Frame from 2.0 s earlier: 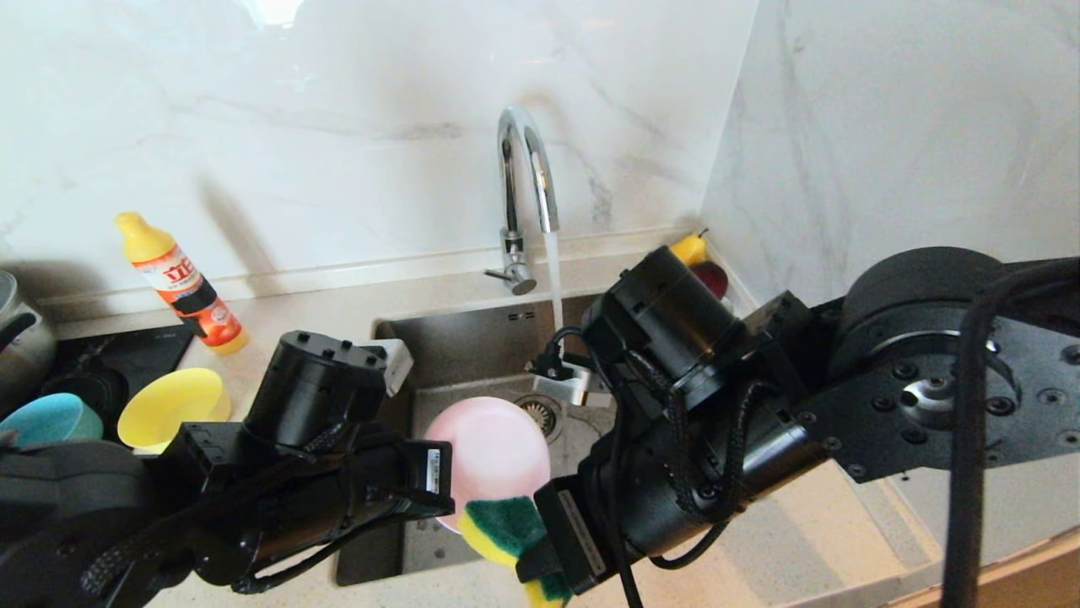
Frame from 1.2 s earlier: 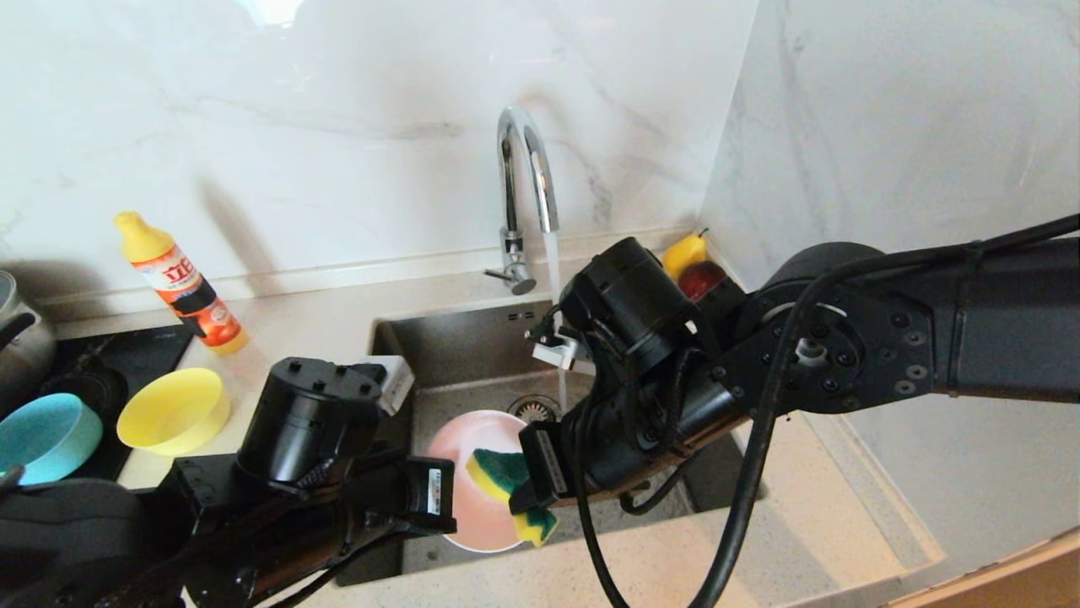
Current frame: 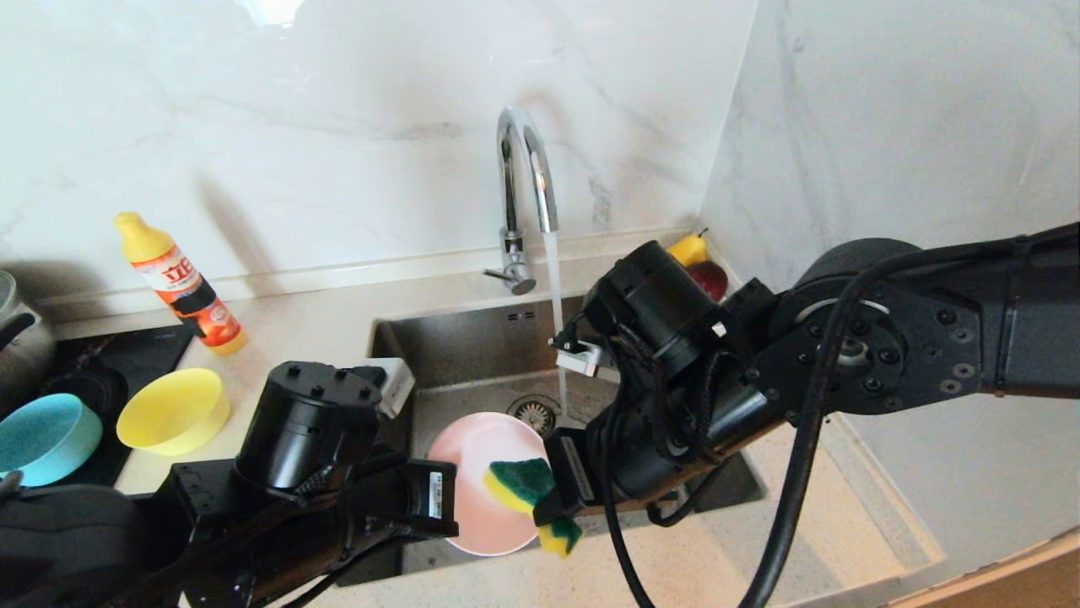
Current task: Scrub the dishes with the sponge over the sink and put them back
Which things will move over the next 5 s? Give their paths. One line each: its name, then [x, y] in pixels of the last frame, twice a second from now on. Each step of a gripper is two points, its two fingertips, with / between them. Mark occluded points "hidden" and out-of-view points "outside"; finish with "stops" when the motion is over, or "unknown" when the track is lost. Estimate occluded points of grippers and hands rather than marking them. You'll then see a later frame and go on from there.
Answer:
pink bowl: [491, 483] [492, 476] [492, 465] [490, 463] [486, 454] [483, 459] [480, 463] [478, 465] [479, 462] [478, 459] [478, 453]
green and yellow sponge: [535, 503] [507, 519] [488, 537] [490, 531] [518, 508] [507, 506] [495, 504] [490, 497] [508, 476] [531, 450] [573, 404]
robot's left gripper: [446, 470]/[447, 470] [449, 459]/[450, 459] [451, 454]/[452, 454] [446, 453]/[447, 453] [442, 448]/[444, 448] [437, 467]/[438, 467] [435, 458]/[436, 458] stops
robot's right gripper: [530, 533]/[532, 533] [496, 555]/[499, 555] [477, 569]/[479, 568] [487, 577]/[490, 576] [516, 541]/[518, 540] [513, 488]/[515, 488] [490, 504]/[492, 504] [477, 536]/[479, 536] [474, 552]/[477, 551] [529, 473]/[531, 473] [562, 424]/[563, 425]

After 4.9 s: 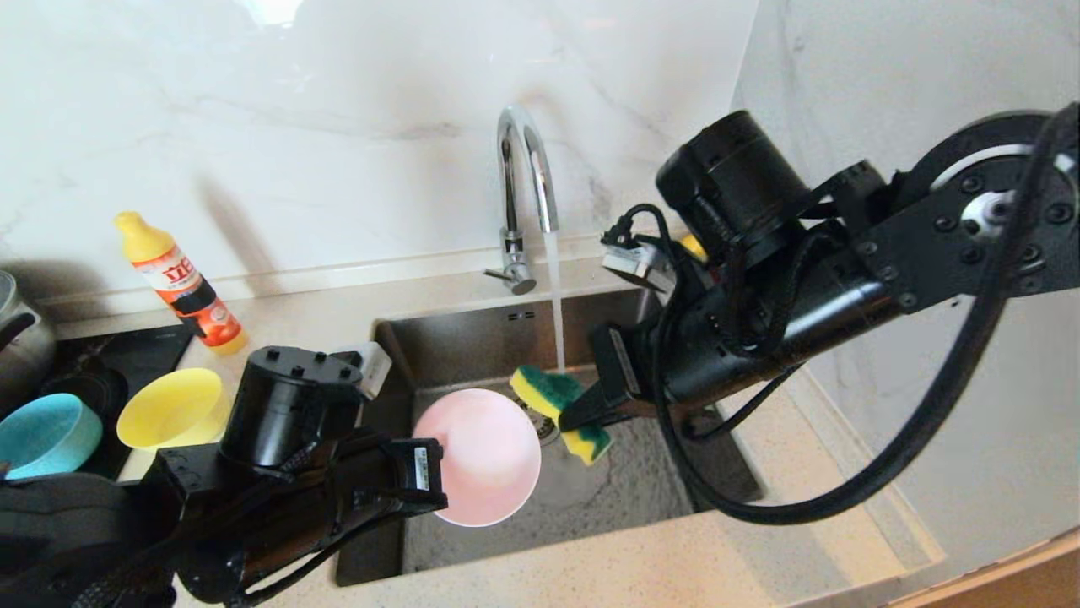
pink bowl: [476, 458] [482, 440] [514, 420] [528, 395] [537, 379] [547, 375] [547, 378] [545, 381] [538, 387] [479, 380] [403, 339]
green and yellow sponge: [560, 414] [606, 377] [648, 365] [660, 370] [662, 378] [666, 390] [667, 397] [668, 400] [671, 406] [681, 406] [685, 407]
robot's left gripper: [433, 452]/[434, 452] [438, 445]/[439, 444] [472, 440]/[473, 439] [489, 418]/[490, 418] [501, 403]/[502, 403] [515, 399]/[515, 399] [514, 400]/[515, 400] [511, 403]/[511, 403] [506, 408]/[506, 408] [445, 402]/[446, 402] [359, 358]/[360, 357]
robot's right gripper: [553, 439]/[555, 440] [597, 398]/[599, 399] [639, 389]/[641, 390] [651, 392]/[653, 392] [656, 407]/[658, 407] [657, 413]/[659, 413] [659, 423]/[661, 423] [660, 424]/[662, 425] [661, 427]/[663, 428] [677, 430]/[679, 431] [678, 430]/[680, 430]

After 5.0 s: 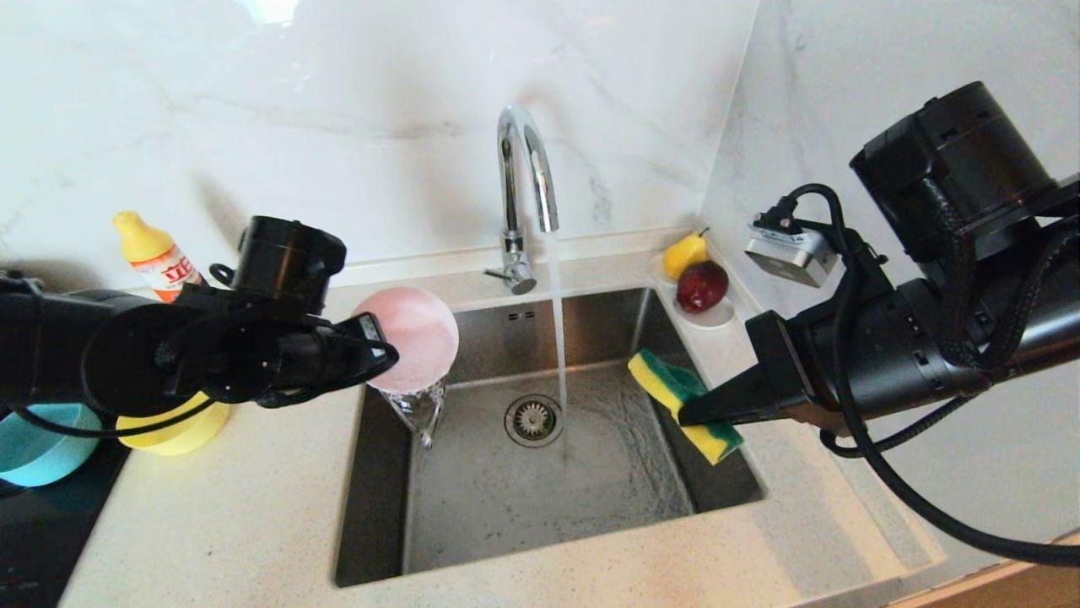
pink bowl: [403, 339] [366, 235] [341, 162] [298, 95] [294, 105] [276, 195] [235, 312] [207, 403] [202, 456] [209, 478] [212, 478]
robot's left gripper: [359, 358]/[360, 357] [321, 246]/[322, 246] [297, 175]/[299, 175] [252, 104]/[253, 104] [244, 79]/[245, 79] [261, 254]/[263, 254] [171, 362]/[173, 362] [168, 447]/[169, 446] [147, 504]/[148, 503] [170, 529]/[171, 528] [170, 524]/[171, 523]

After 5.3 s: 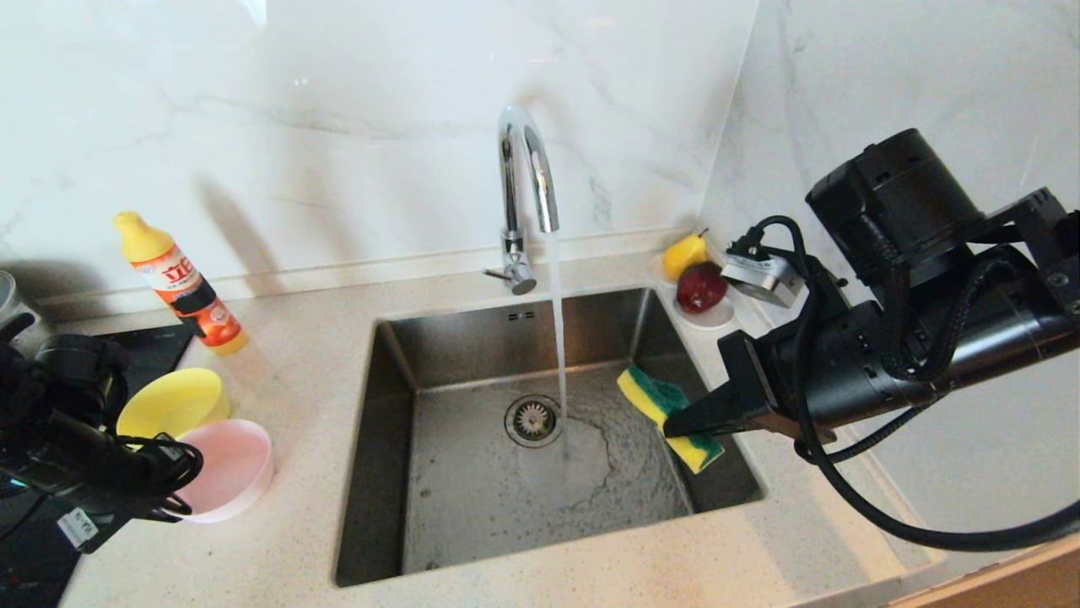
green and yellow sponge: [670, 417] [672, 420] [675, 423] [681, 428] [691, 426] [692, 428] [693, 438] [698, 452] [705, 451] [749, 470] [799, 498]
robot's left gripper: [178, 517]/[179, 516] [153, 527]/[195, 490] [100, 455]/[154, 414] [156, 297]/[157, 297] [236, 242]/[237, 242] [117, 282]/[119, 282] [5, 568]/[7, 568] outside outside stops
robot's right gripper: [663, 441]/[665, 442] [664, 443]/[666, 444] [666, 442]/[667, 442] [673, 451]/[675, 452] [687, 448]/[689, 449] [686, 449]/[687, 449] [685, 458]/[687, 459] [691, 473]/[692, 474] [696, 473]/[697, 473] [740, 484]/[742, 484] [796, 516]/[798, 515]

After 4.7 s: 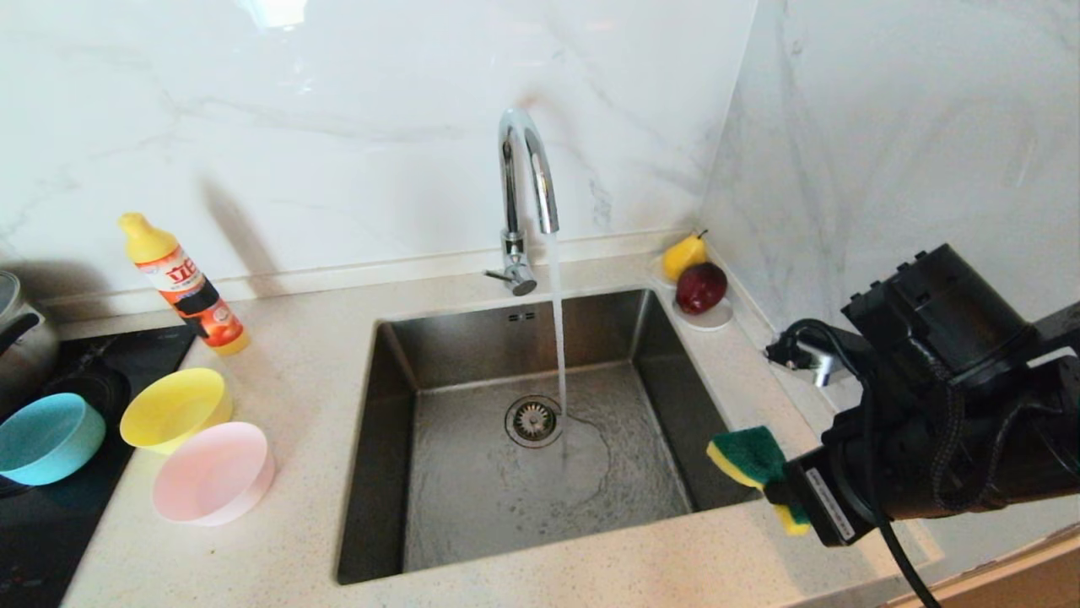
green and yellow sponge: [766, 478] [813, 507] [825, 510] [794, 515] [803, 507] [811, 499] [804, 481] [796, 469] stops
robot's right gripper: [767, 502]/[769, 501] [820, 535]/[822, 534] [826, 534]/[828, 533] [789, 537]/[791, 537] [807, 529]/[809, 528] [804, 518]/[806, 517] [798, 498]/[800, 498] [788, 487]/[790, 487] stops

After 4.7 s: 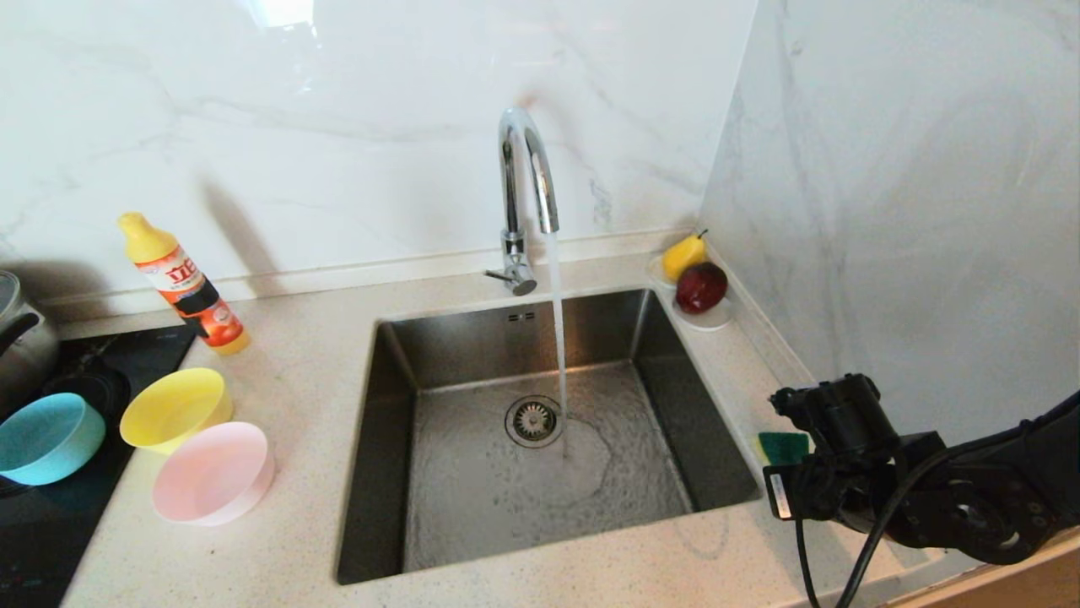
robot's right gripper: [784, 486]/[785, 485] [781, 487]/[798, 486] [758, 483]/[816, 478] [737, 489]/[811, 481] [734, 485]/[814, 484] [727, 474]/[810, 480] [725, 448]/[809, 457] [740, 429]/[797, 431] [758, 406]/[760, 406] [810, 457]/[811, 456] [911, 584]/[911, 581]

